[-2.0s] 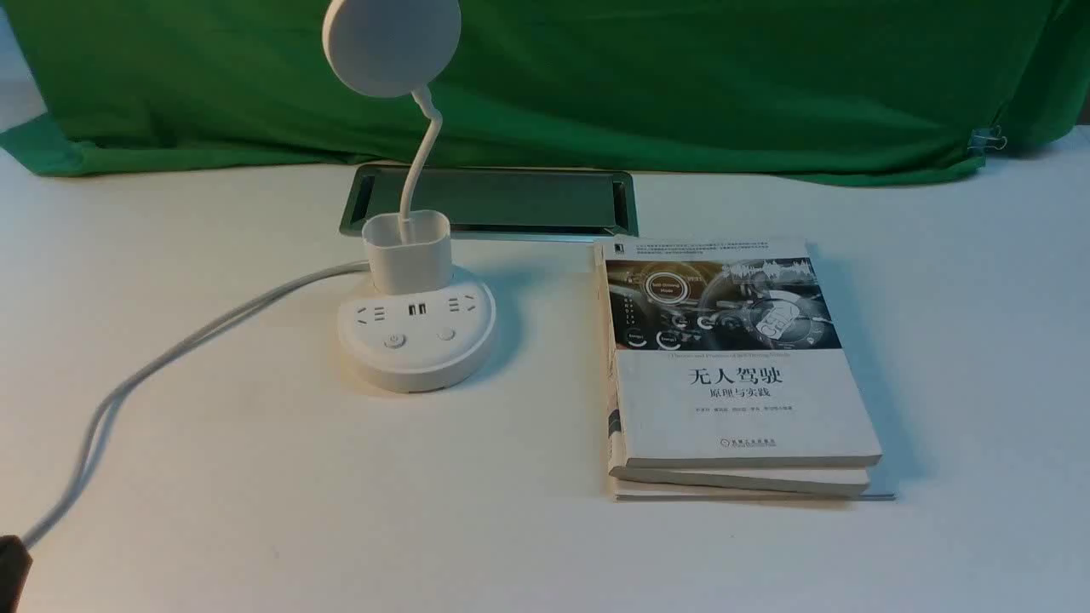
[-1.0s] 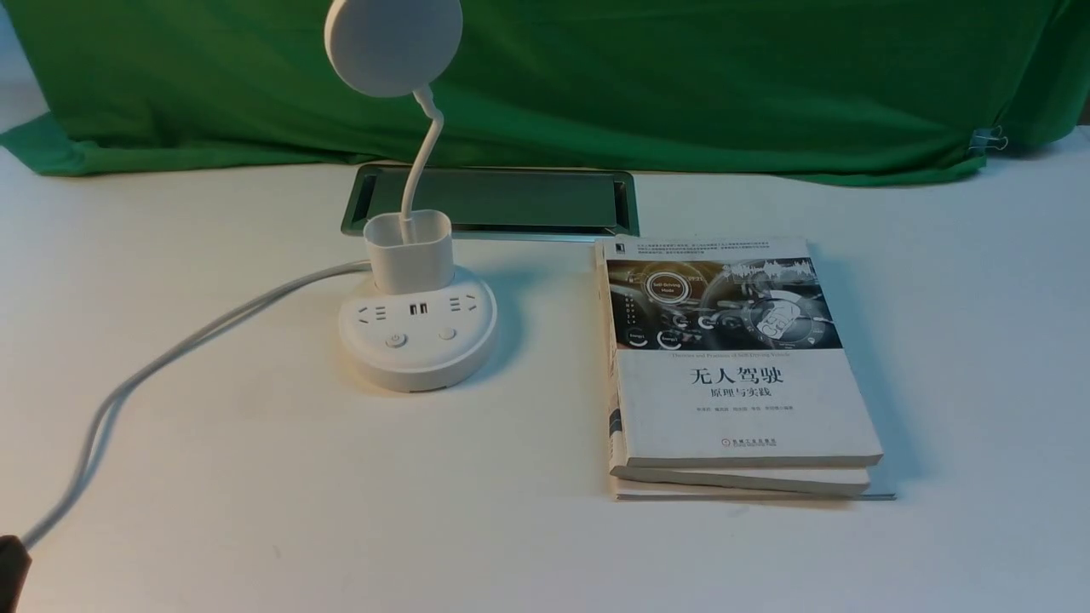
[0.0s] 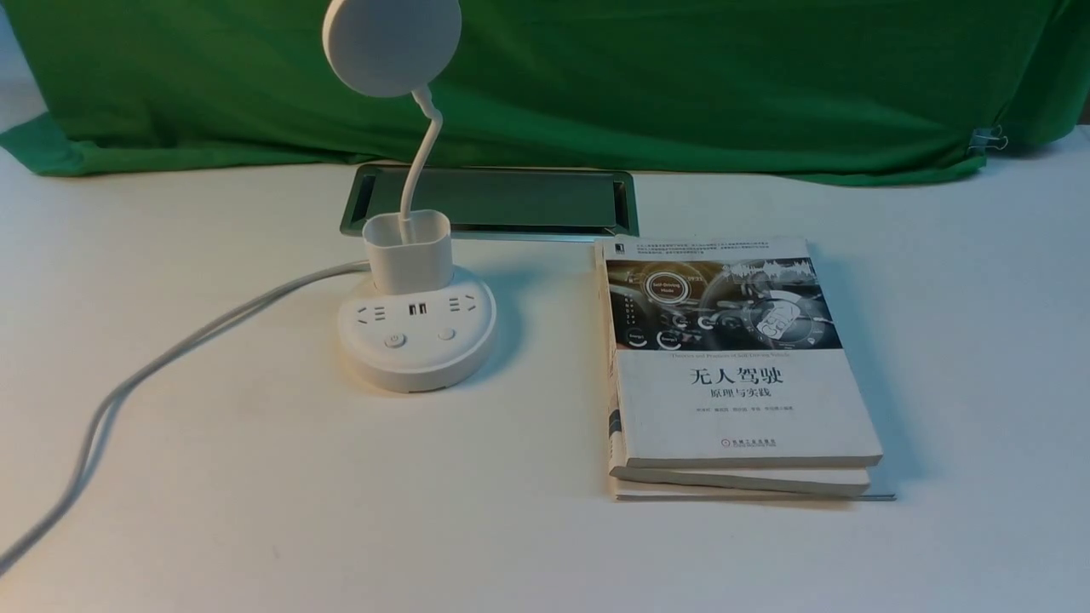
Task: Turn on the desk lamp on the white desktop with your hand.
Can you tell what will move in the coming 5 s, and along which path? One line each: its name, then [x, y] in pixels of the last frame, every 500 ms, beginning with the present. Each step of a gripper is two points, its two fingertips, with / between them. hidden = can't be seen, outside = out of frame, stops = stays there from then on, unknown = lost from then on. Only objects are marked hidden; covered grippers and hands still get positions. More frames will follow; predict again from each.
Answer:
robot's left gripper: outside outside [307, 345]/[308, 345] [454, 309]/[454, 309] [457, 318]/[457, 318] [458, 319]/[458, 319] [461, 313]/[461, 313] [458, 314]/[458, 314] [453, 323]/[453, 323] [454, 322]/[454, 322] [436, 410]/[437, 410]

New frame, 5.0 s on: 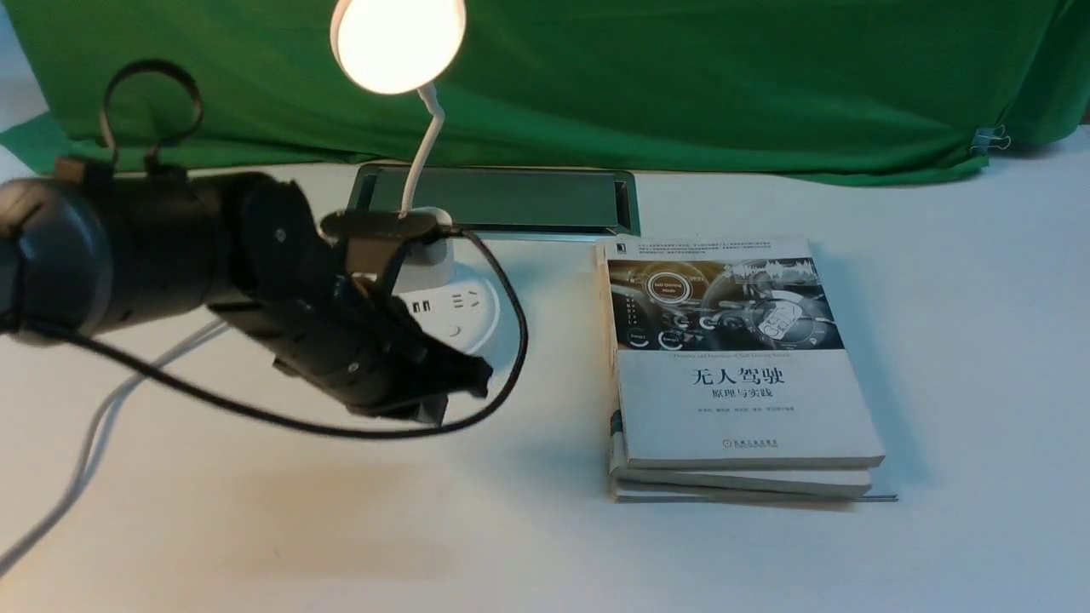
robot's left gripper: [436, 410]/[437, 410] [374, 399]/[374, 399] [322, 412]/[323, 413] [108, 500]/[109, 500] outside [30, 555]/[34, 556] [32, 560]/[35, 560] [26, 544]/[31, 545] stops

